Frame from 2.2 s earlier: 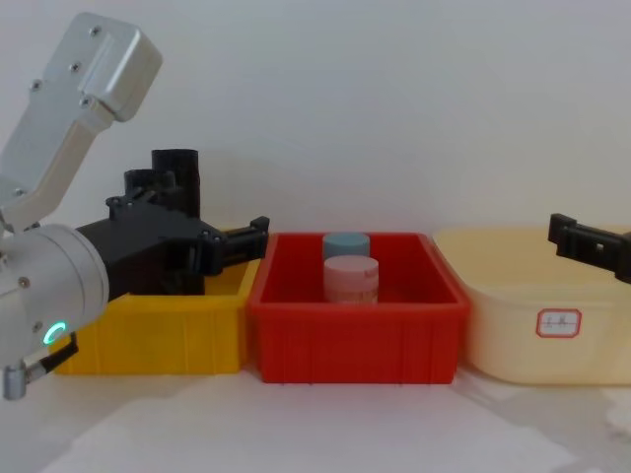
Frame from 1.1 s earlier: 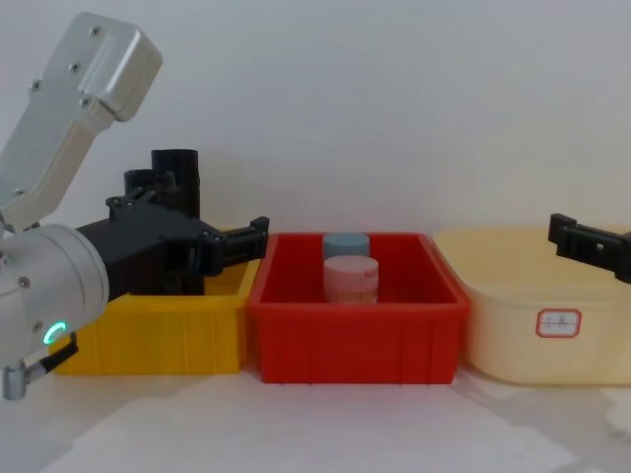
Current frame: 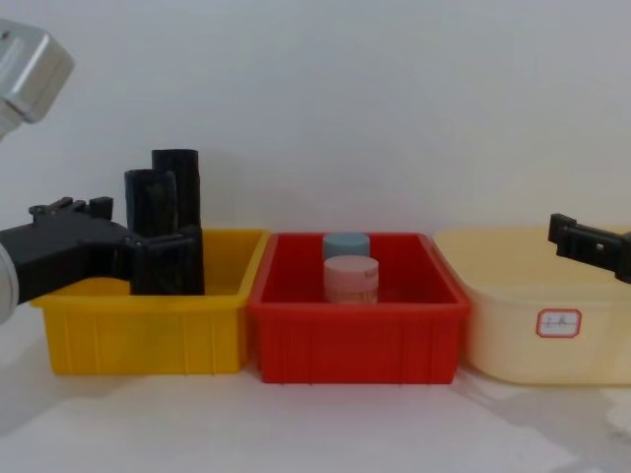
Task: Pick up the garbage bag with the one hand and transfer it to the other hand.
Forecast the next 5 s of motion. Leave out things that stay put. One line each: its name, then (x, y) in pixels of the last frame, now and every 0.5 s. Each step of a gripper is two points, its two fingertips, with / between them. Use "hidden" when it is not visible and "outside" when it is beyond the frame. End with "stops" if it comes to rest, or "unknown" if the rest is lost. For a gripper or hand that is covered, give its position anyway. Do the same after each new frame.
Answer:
black garbage bag roll: (154, 258) (154, 258) (154, 258) (155, 258) (156, 258) (174, 222) (204, 161) (234, 101) (284, 92) (341, 109) (368, 100)
robot's left gripper: (111, 203)/(191, 234) (95, 200)/(173, 224) (95, 210)/(171, 231) (122, 210)/(191, 230) (146, 212)/(185, 224) (156, 189)/(186, 199) (172, 67)/(200, 77) (223, 19)/(249, 29) (296, 47)/(320, 57) (361, 64)/(383, 73) (390, 49)/(412, 57)
robot's right gripper: (554, 225)/outside (554, 225)/outside (554, 225)/outside (554, 225)/outside (554, 225)/outside (544, 221)/outside (508, 181)/(586, 153) (467, 150)/(533, 113) (443, 151)/(502, 111) (456, 186)/(515, 151) (482, 247)/(541, 215)

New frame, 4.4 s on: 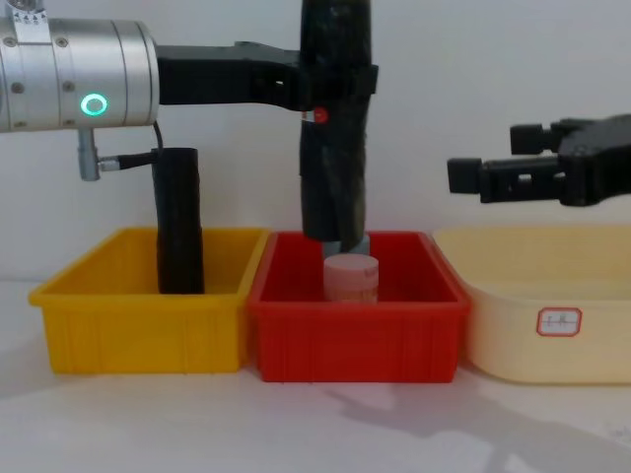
black garbage bag roll: (335, 111) (363, 101) (389, 92) (412, 85) (437, 76) (454, 72) (461, 72) (457, 68) (451, 64) (457, 61) (511, 60)
robot's left gripper: (350, 64)/(372, 74) (387, 51)/(409, 60) (405, 38)/(428, 47) (428, 32)/(452, 39) (454, 20)/(480, 25) (469, 16)/(496, 19) (475, 16)/(503, 18) (475, 17)/(503, 18) (475, 16)/(504, 18) (469, 16)/(514, 19) (452, 16)/(525, 19)
robot's right gripper: (451, 174)/(510, 138) (478, 237)/(537, 204) (476, 252)/(535, 222) (442, 212)/(502, 184) (428, 192)/(490, 166) (427, 177)/(490, 152) (397, 159)/(460, 138) (379, 148)/(439, 133) (381, 142)/(423, 132) (390, 141)/(428, 133) (445, 137)/(486, 129)

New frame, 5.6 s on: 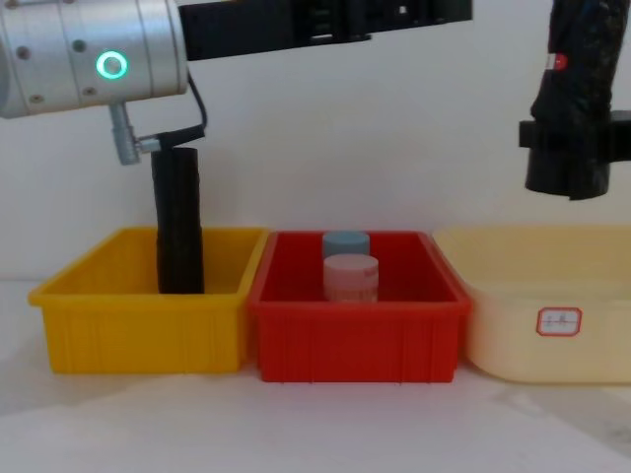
black garbage bag roll: (581, 62) (596, 79) (597, 167) (602, 264) stops
robot's left gripper: (396, 2)/outside (332, 16)/(400, 18) (270, 50)/(341, 60) (217, 82)/(291, 96) (196, 94)/(271, 109) (190, 97)/(266, 113) stops
robot's right gripper: (525, 131)/(568, 121) (551, 139)/(593, 125) (544, 168)/(595, 148) (537, 179)/(602, 153) (533, 175)/(597, 149) (473, 114)/(535, 80) (403, 140)/(459, 103) (354, 195)/(407, 159) (329, 226)/(381, 196) (311, 245)/(362, 219) (310, 260)/(360, 235)

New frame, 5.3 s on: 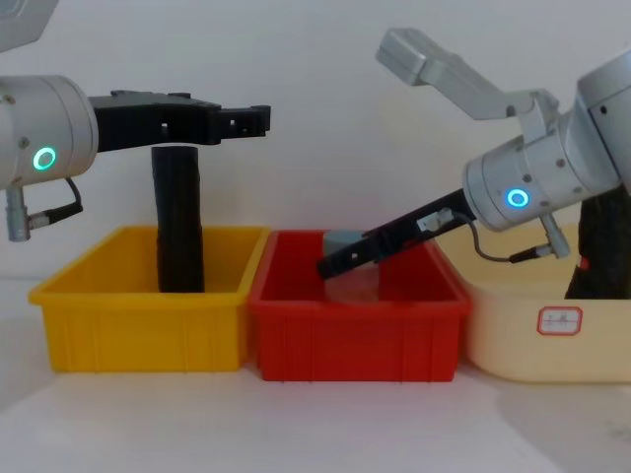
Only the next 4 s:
pink-lidded toothpick jar: (351, 300) (351, 300) (353, 299) (364, 263) (411, 179) (482, 159) (495, 258) (498, 278) (498, 278)
robot's right gripper: (318, 270)/(368, 245) (326, 283)/(374, 259) (332, 283)/(365, 268) (339, 250)/(371, 236) (391, 151)/(426, 138) (470, 117)/(512, 100) (490, 110)/(548, 86) (471, 97)/(533, 81) (436, 131)/(503, 122)

